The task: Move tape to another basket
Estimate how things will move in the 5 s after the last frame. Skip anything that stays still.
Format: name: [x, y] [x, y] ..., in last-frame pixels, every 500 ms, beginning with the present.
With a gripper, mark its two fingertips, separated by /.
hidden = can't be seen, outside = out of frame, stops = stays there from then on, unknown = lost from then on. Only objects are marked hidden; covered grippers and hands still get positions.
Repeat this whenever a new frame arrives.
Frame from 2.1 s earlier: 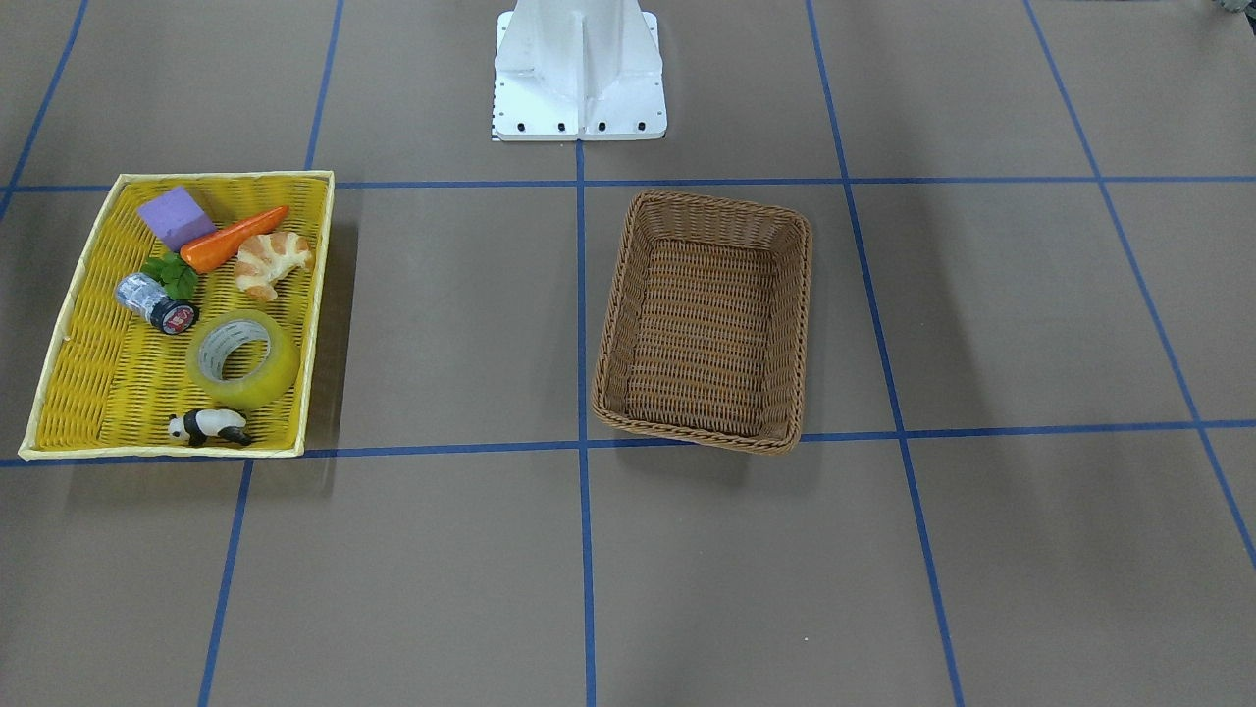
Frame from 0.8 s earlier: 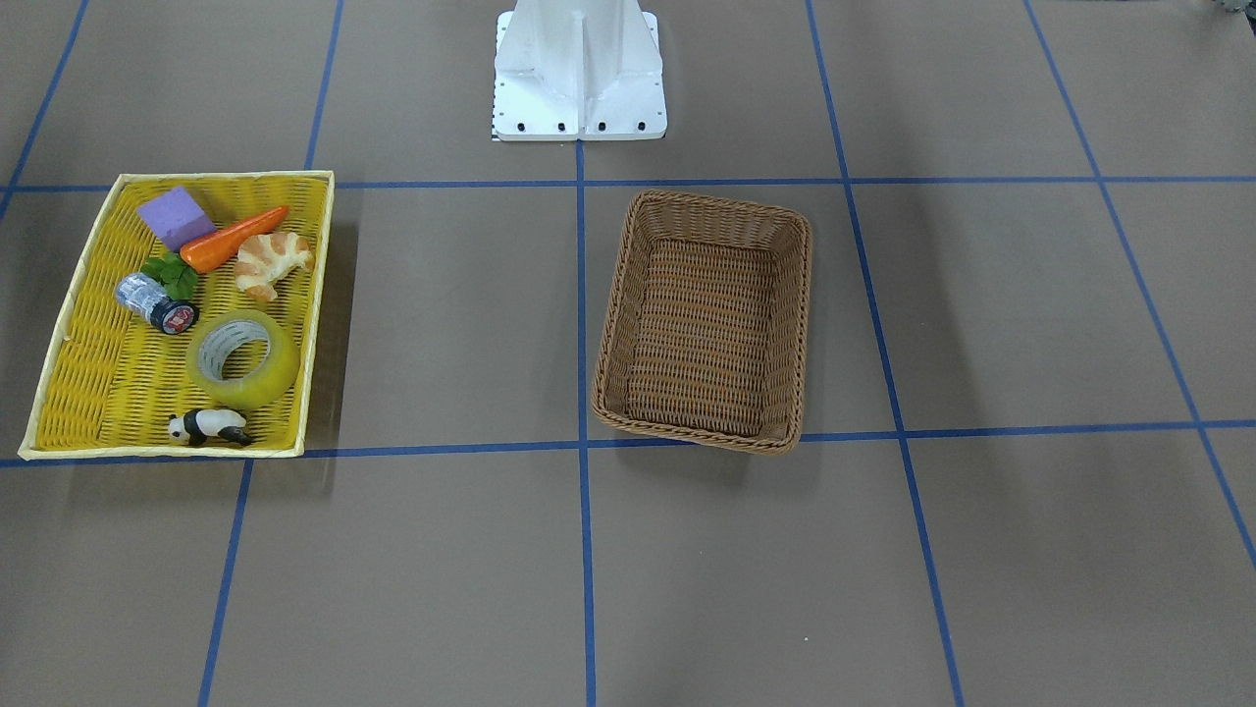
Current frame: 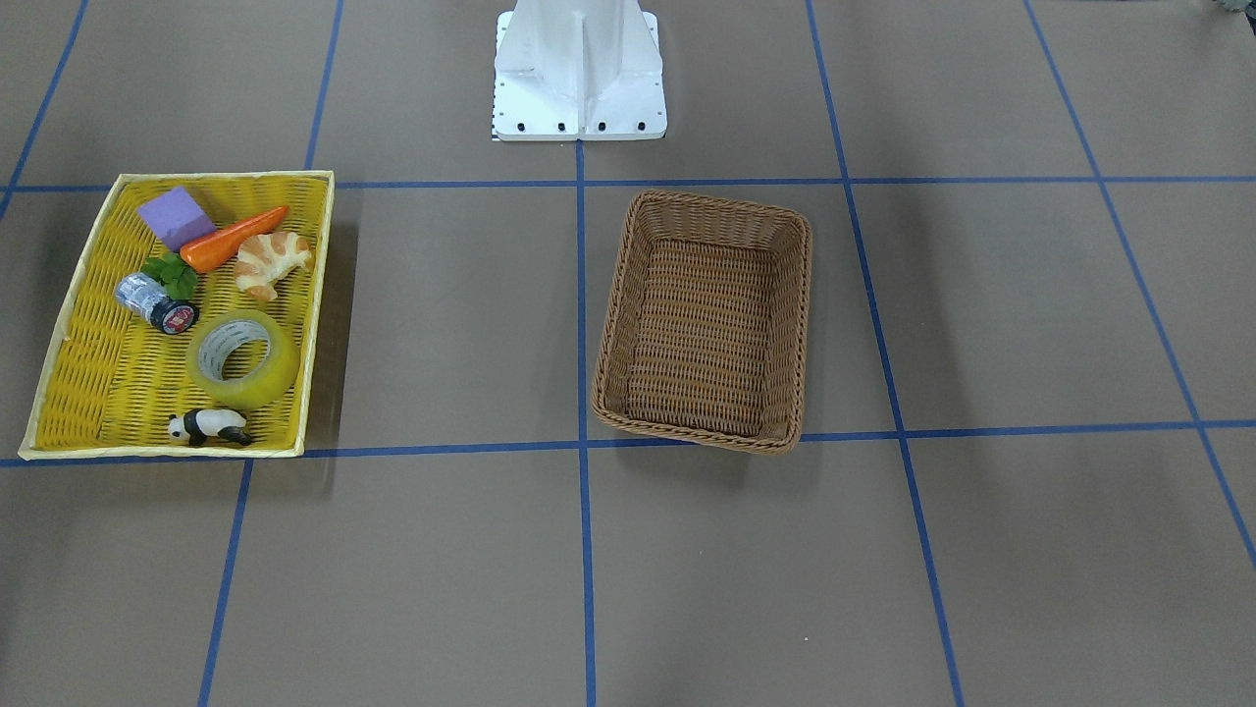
yellow tape roll: [243, 359] [243, 359] [243, 359] [243, 359] [243, 359] [243, 359] [243, 358] [243, 356] [255, 351] [272, 346] [288, 340]
robot's right gripper: outside [8, 357]/outside [80, 358]/outside [162, 351]/[92, 402] [214, 347]/[150, 394] [224, 350]/[163, 393] [227, 353]/[179, 385] [216, 361]/[196, 374] [200, 359]/[186, 369] [173, 352]/[158, 363] [237, 347]/[220, 356]

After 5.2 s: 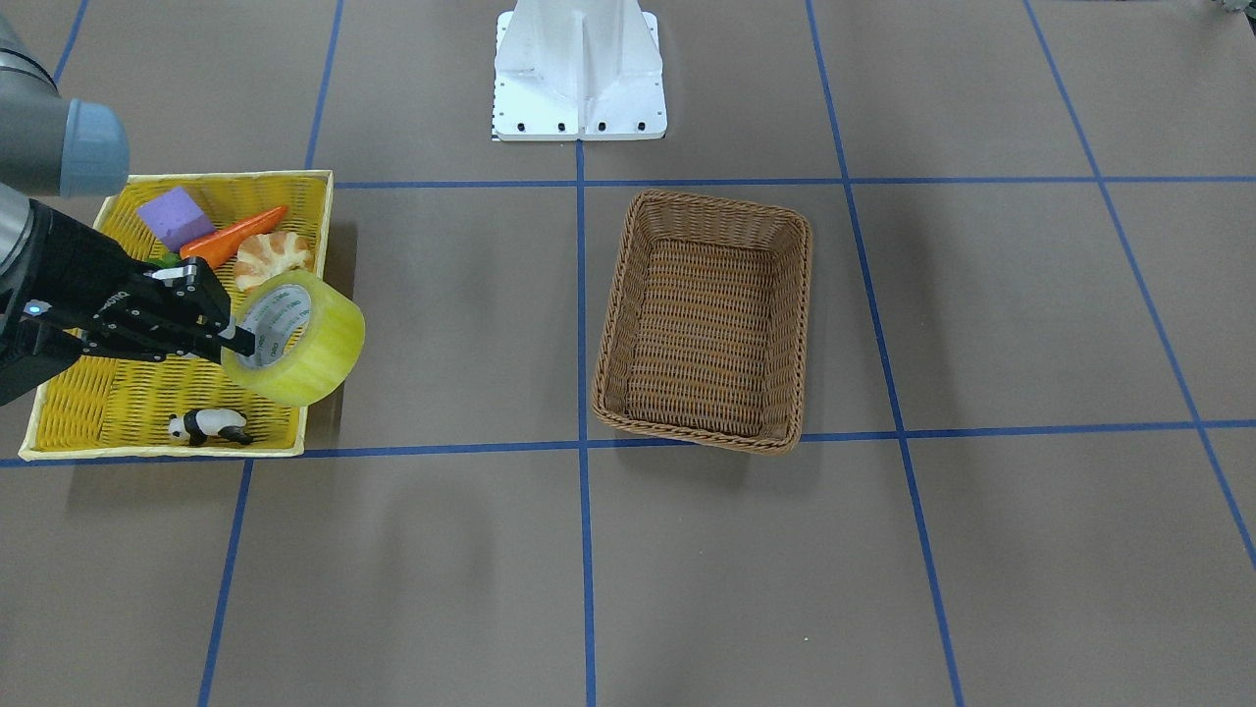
yellow tape roll: [294, 338] [391, 304] [487, 269] [561, 202] [612, 137] [635, 99] [641, 83] [641, 79] [640, 74] stops
robot's left gripper: outside outside [1203, 317]/[1209, 310] [1025, 274]/[1039, 260] [832, 210]/[830, 179] [719, 136]/[725, 94] [695, 110]/[702, 70] [663, 95]/[663, 55] [649, 87]/[647, 48] [640, 85]/[637, 59] [635, 84]/[634, 71]
robot's right gripper: [255, 347]/[238, 356] [356, 342]/[340, 349] [459, 287]/[448, 295] [533, 211]/[524, 223] [591, 154]/[583, 169] [610, 124]/[602, 140] [612, 106]/[606, 123] [613, 100]/[606, 117] [612, 101]/[605, 118] [612, 95]/[605, 112] [610, 89]/[602, 108]

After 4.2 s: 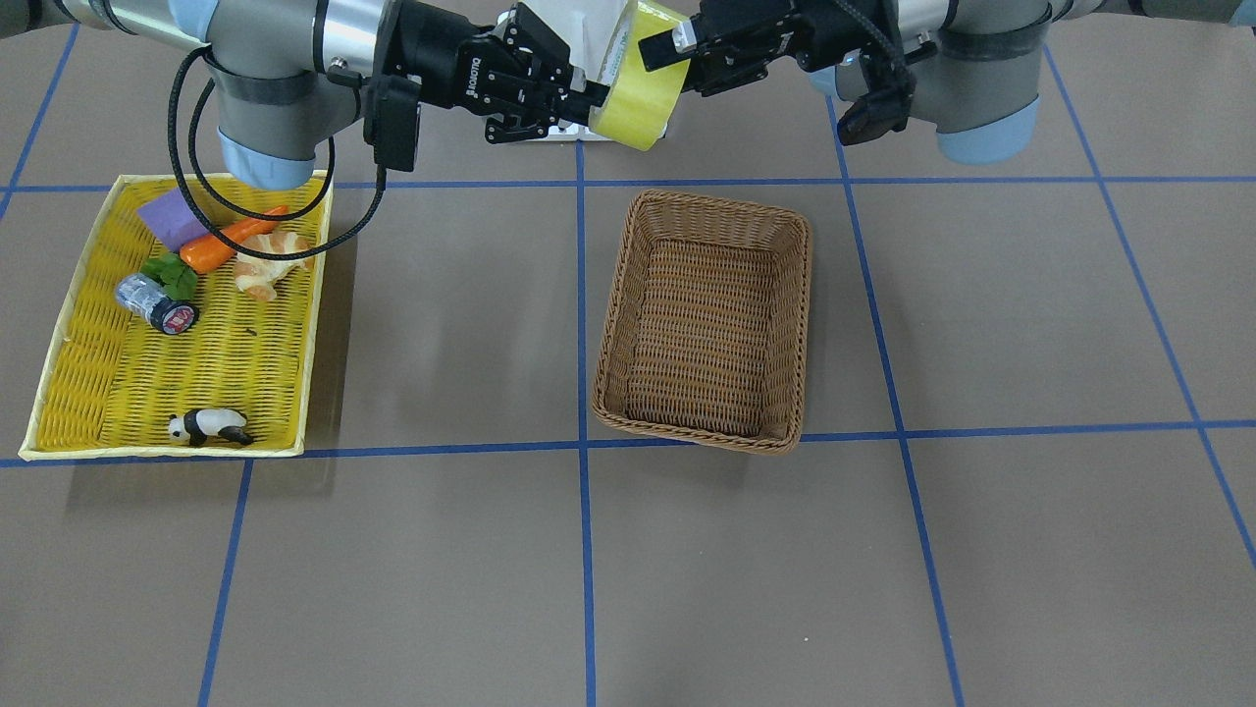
yellow tape roll: [640, 73] [635, 73] [631, 73] [626, 73] [640, 114] [656, 160] [671, 202] [682, 213] [694, 225] [703, 249] [710, 282]
robot's left gripper: [645, 87]/[643, 52] [635, 82]/[633, 66] [633, 83]/[632, 74] [631, 82]/[630, 73] [635, 87]/[634, 79] [649, 147]/[645, 138] [665, 209]/[657, 199] [643, 231]/[629, 223] [668, 219]/[653, 214] [684, 253]/[668, 250] [687, 288]/[672, 287]
robot's right gripper: [612, 100]/[606, 117] [610, 92]/[604, 109] [610, 69]/[593, 117] [599, 56]/[575, 128] [544, 86]/[518, 151] [393, 156]/[356, 217] [219, 231]/[172, 287] [108, 300]/[37, 347] [28, 310]/outside outside outside

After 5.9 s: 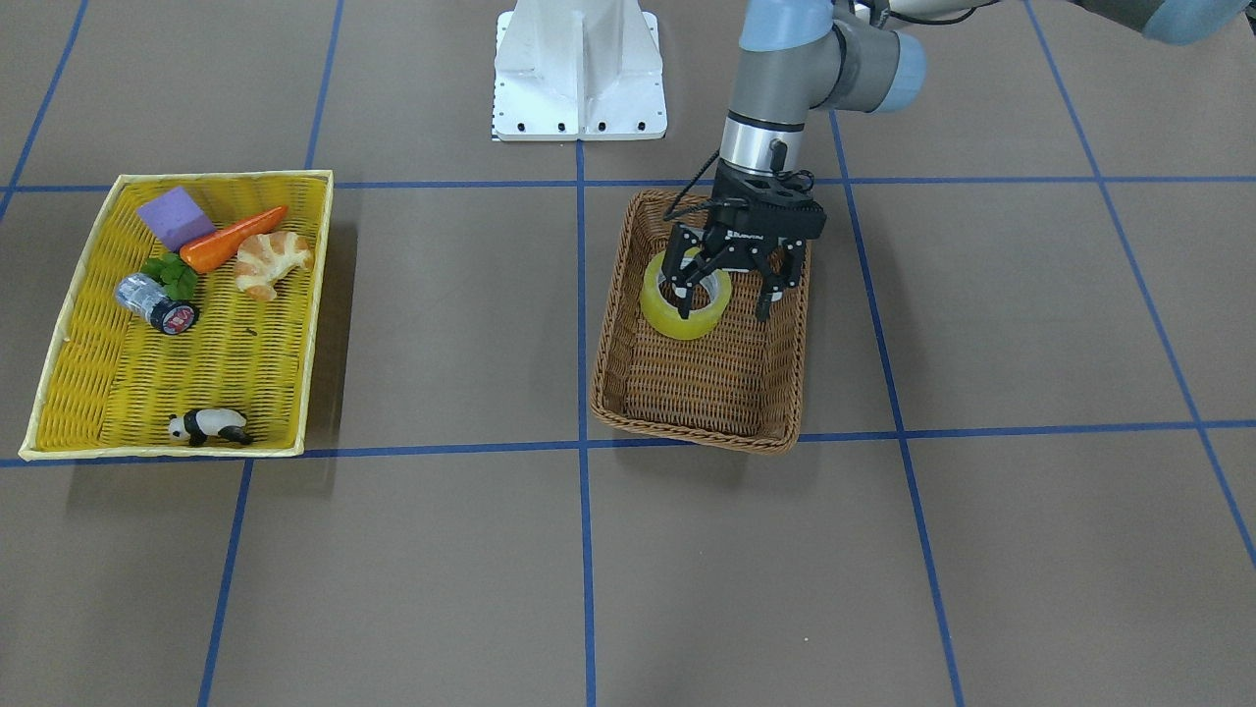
robot's left gripper: [760, 320]/[689, 318] [949, 372]/[869, 380] [1210, 376]/[1127, 382] outside outside outside outside outside outside stops

